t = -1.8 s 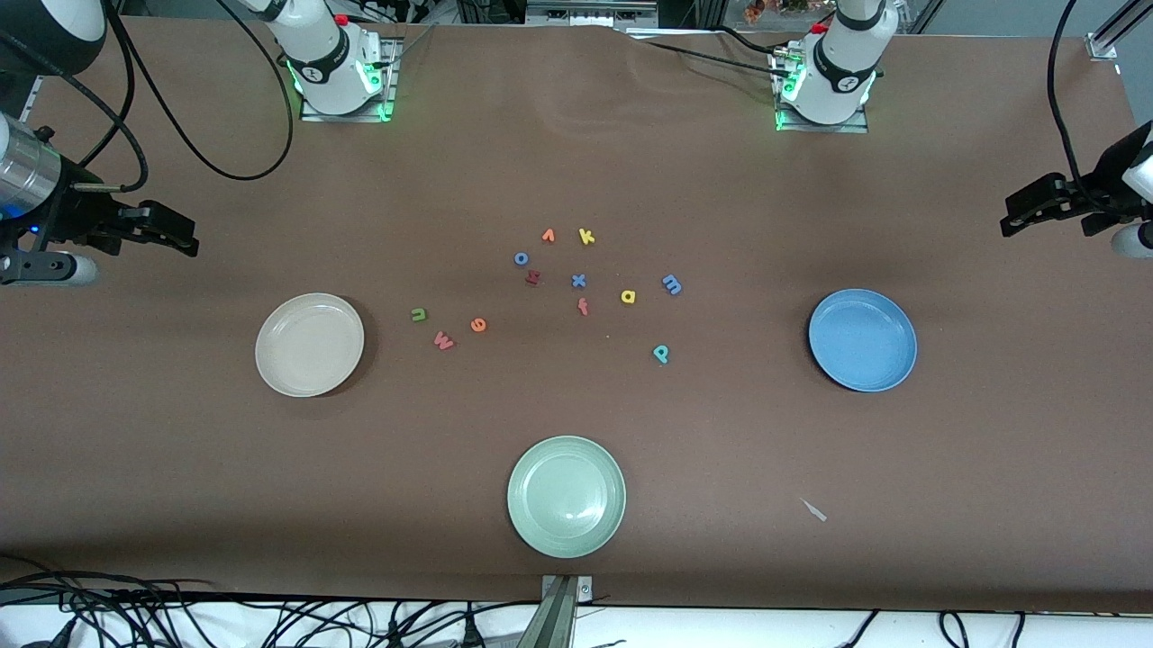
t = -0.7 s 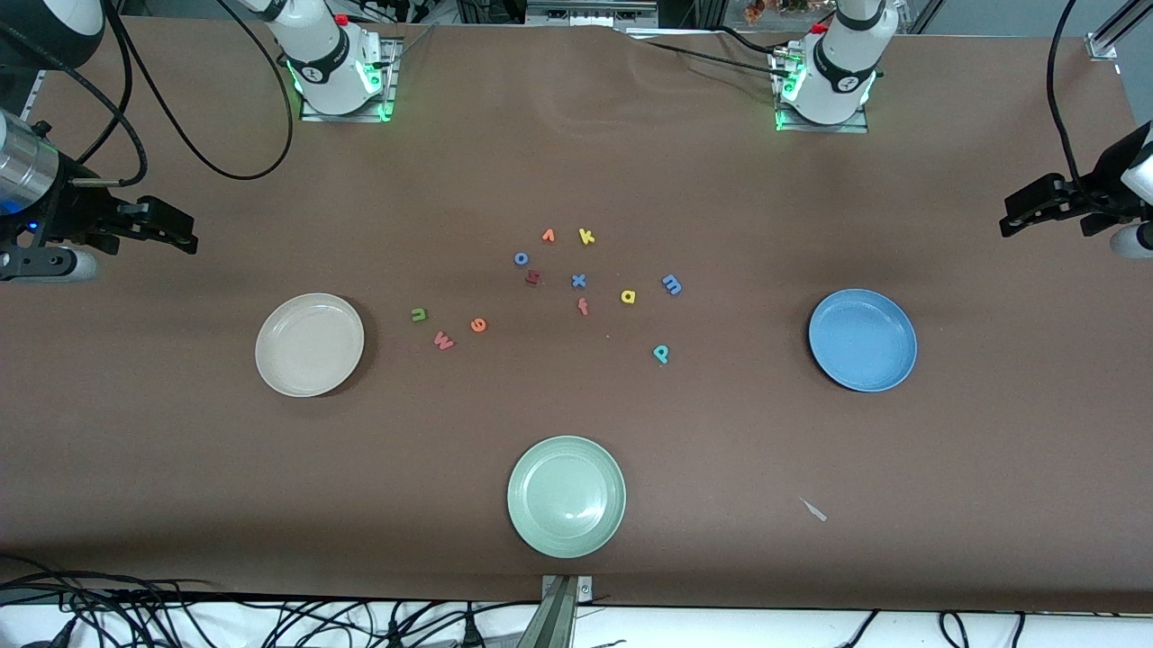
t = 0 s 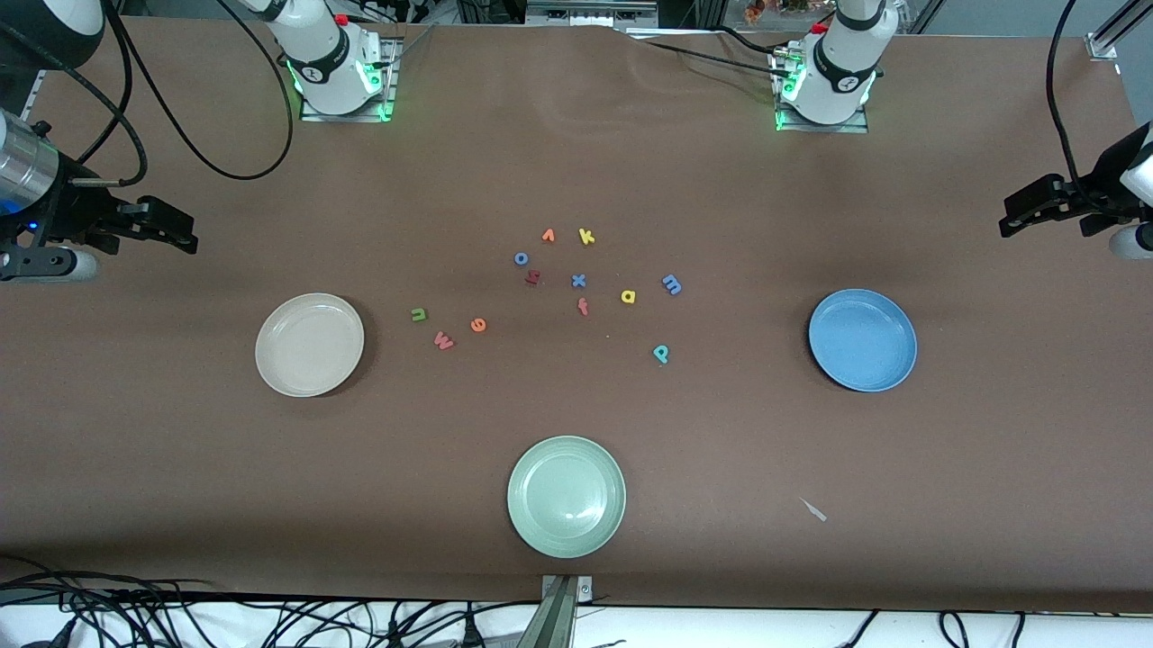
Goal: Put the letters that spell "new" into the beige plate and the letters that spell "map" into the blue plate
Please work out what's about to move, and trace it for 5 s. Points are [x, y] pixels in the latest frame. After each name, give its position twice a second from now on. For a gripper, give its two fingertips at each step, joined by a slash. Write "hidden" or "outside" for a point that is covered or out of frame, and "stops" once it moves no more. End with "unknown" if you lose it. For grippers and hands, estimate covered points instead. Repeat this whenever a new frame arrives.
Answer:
robot's right gripper: [121, 248]/[192, 247] [120, 248]/[192, 247] [121, 247]/[192, 247] [121, 247]/[193, 246] [122, 247]/[193, 246] [122, 247]/[194, 246] [122, 247]/[194, 246] [129, 245]/[200, 243] [133, 245]/[204, 243] [161, 257]/[229, 254] [214, 283]/[277, 277]

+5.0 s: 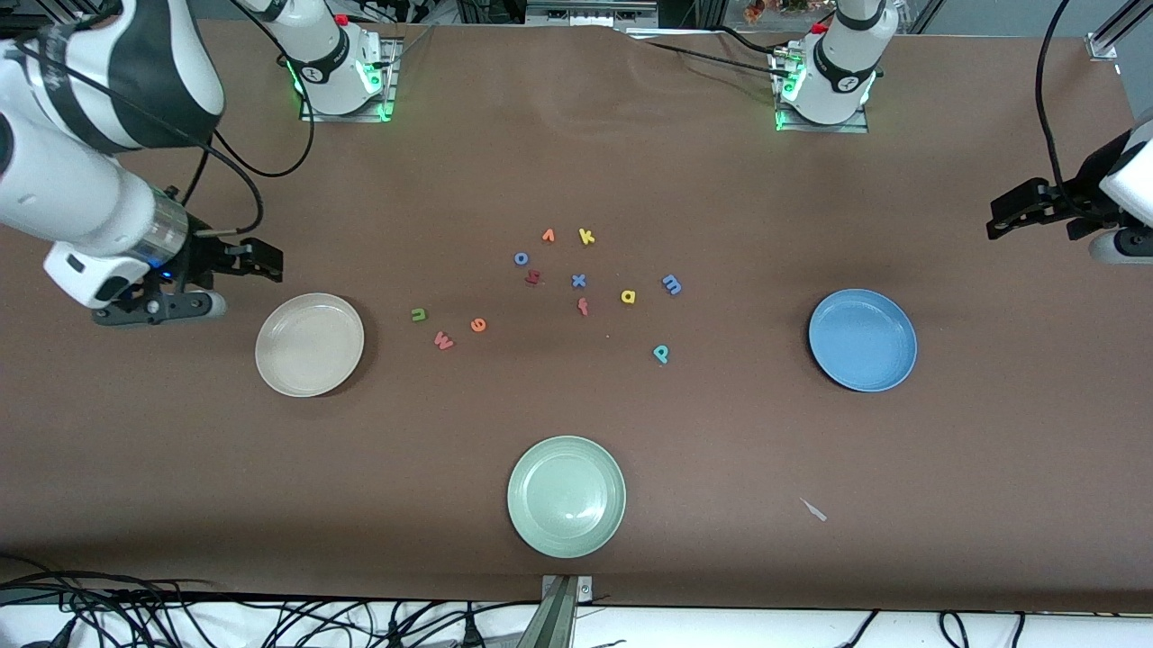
robot's left gripper: [990, 232]/[1065, 232] [872, 266]/[935, 268] [738, 284]/[795, 282] [672, 294]/[719, 280] [657, 285]/[696, 264] [658, 292]/[693, 271] [661, 294]/[681, 280] [661, 294]/[671, 287] [679, 292]/[690, 286] [763, 308]/[777, 307] [853, 323]/[868, 325]
robot's right gripper: [215, 284]/[278, 277] [270, 308]/[327, 302] [325, 314]/[377, 309] [368, 316]/[416, 311] [393, 316]/[437, 311] [400, 316]/[444, 309] [405, 315]/[439, 310] [410, 316]/[430, 313] [414, 316]/[426, 314] [372, 321]/[386, 318] [290, 328]/[304, 324]

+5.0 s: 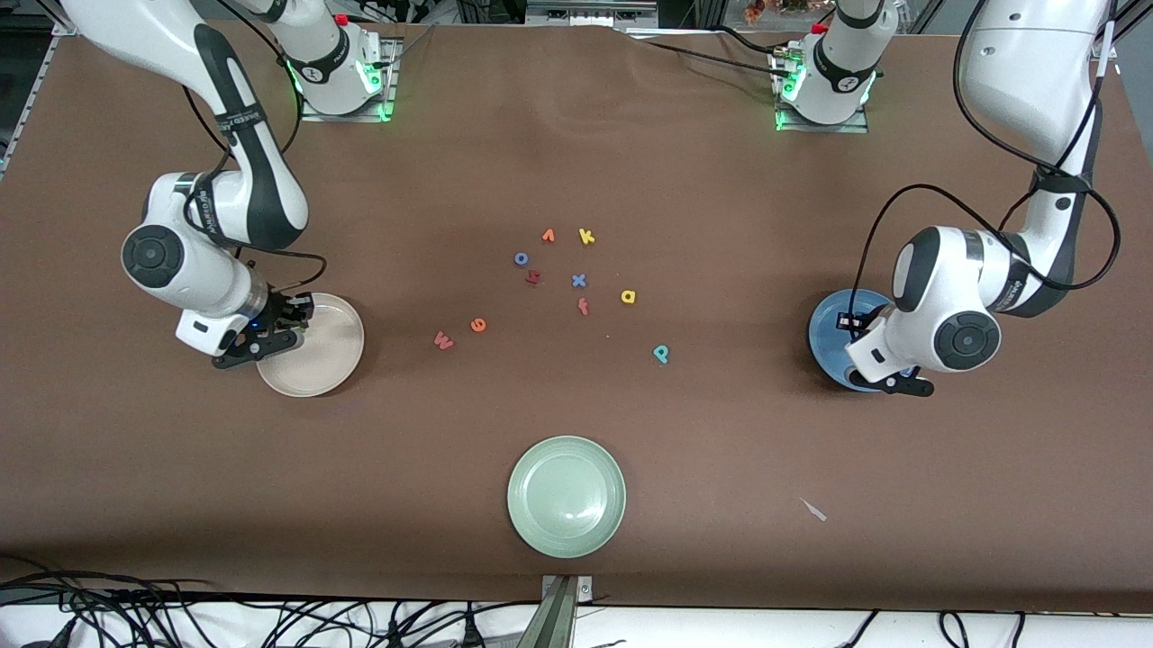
robot's left gripper: [853, 323]/[868, 325] [824, 330]/[868, 335] [732, 344]/[780, 334] [668, 359]/[709, 341] [639, 365]/[678, 344] [647, 361]/[671, 348] [653, 359]/[666, 353] [703, 352]/[717, 347] [813, 333]/[828, 334] [847, 328]/[874, 335] [762, 335]/[813, 337]
robot's right gripper: [289, 328]/[303, 324] [294, 329]/[317, 322] [342, 335]/[368, 330] [409, 349]/[435, 347] [432, 348]/[461, 345] [430, 346]/[460, 343] [433, 346]/[455, 344] [430, 348]/[449, 345] [372, 351]/[392, 346] [300, 347]/[322, 340] [314, 344]/[343, 336]

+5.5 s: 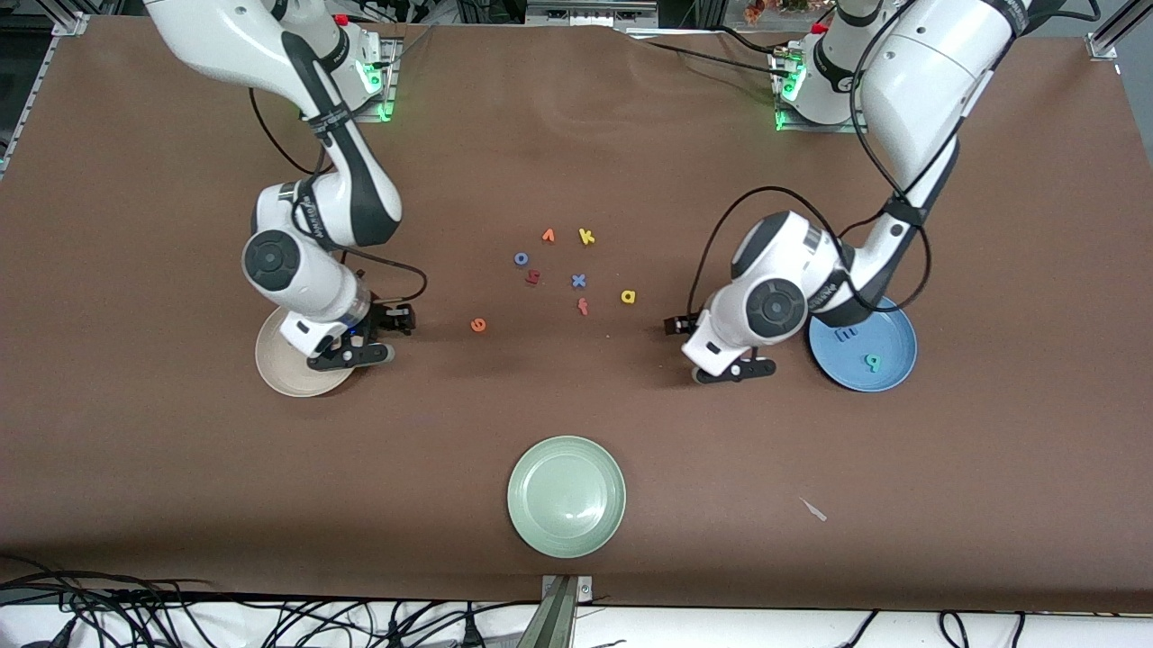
robot's left gripper: [678, 327]/[725, 321] [627, 302]/[672, 292] [611, 292]/[650, 283] [616, 296]/[644, 289] [617, 296]/[643, 289] [616, 295]/[635, 291] [618, 295]/[633, 292] [625, 302]/[639, 299] [695, 315]/[711, 313] [829, 322]/[845, 325] [873, 321]/[900, 331]
robot's right gripper: [375, 335]/[406, 331] [436, 329]/[469, 328] [454, 325]/[487, 324] [456, 323]/[491, 321] [458, 325]/[493, 320] [460, 328]/[492, 323] [469, 329]/[483, 327] [436, 336]/[451, 333] [338, 339]/[353, 334] [322, 336]/[348, 329] [321, 335]/[358, 326]

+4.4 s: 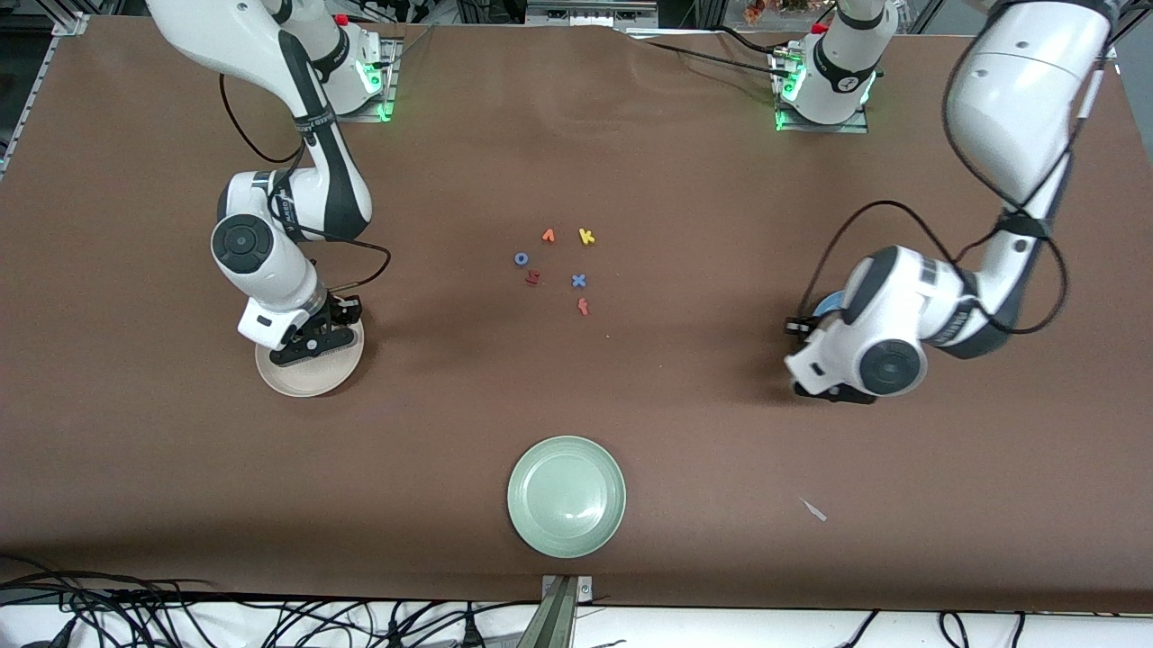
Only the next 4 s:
robot's left gripper: [810, 321]/[827, 323] [874, 321]/[897, 329] [894, 320]/[947, 336] [932, 317]/[992, 330] [976, 270]/[1047, 276] [1002, 208]/[1082, 214] [996, 213]/[1073, 219] stops
robot's right gripper: [325, 335]/[345, 330] [320, 336]/[356, 326] [306, 324]/[350, 317] [205, 310]/[271, 304] [120, 270]/[189, 263] [104, 247]/[173, 242] [111, 235]/[180, 229] [93, 215]/[165, 211] [88, 214]/[161, 210]

